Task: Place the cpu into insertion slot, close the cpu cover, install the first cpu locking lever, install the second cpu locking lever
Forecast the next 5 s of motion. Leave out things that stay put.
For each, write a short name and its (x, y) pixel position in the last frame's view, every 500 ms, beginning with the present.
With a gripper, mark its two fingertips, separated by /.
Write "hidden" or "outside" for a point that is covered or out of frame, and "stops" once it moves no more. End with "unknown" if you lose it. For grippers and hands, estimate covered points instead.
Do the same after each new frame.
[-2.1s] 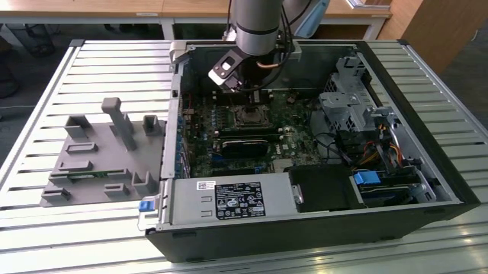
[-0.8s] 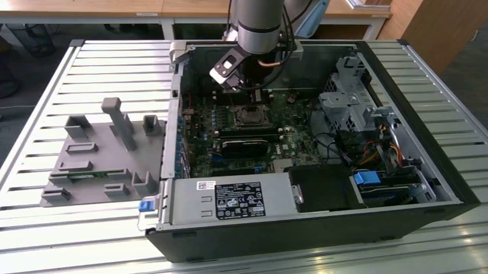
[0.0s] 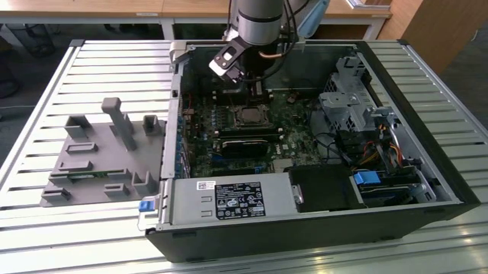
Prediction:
gripper: (252, 110)/(252, 110) (253, 104)/(253, 103) (253, 97)/(253, 97) stops

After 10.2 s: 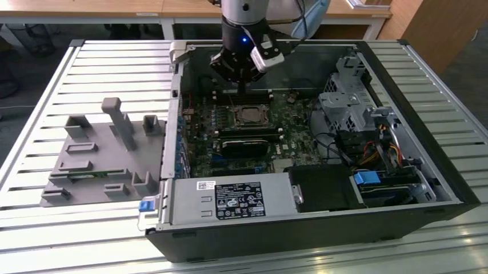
gripper: (241, 99)/(240, 99) (235, 100)/(235, 100) (231, 101)/(231, 101) (227, 102)/(227, 102) (225, 102)/(225, 102) (223, 102)/(223, 102) (223, 100)/(222, 100) (222, 99)/(221, 99) (221, 98)/(221, 98) (221, 97)/(221, 97) (225, 96)/(225, 96)

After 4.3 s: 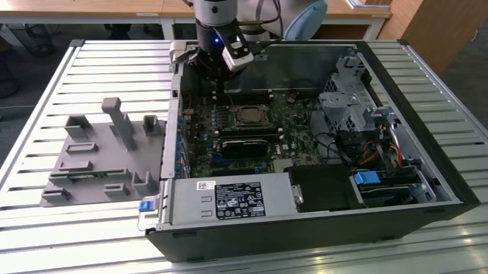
thin metal cpu locking lever: (230, 98) (231, 98) (233, 98) (237, 99) (242, 100) (246, 100) stops
gripper: (221, 97)/(220, 97) (223, 97)/(222, 97) (230, 96)/(229, 96) (239, 96)/(238, 96) (243, 95)/(243, 95) (243, 95)/(243, 95) (244, 97)/(244, 97) (247, 98)/(247, 98) (249, 100)/(249, 100) stops

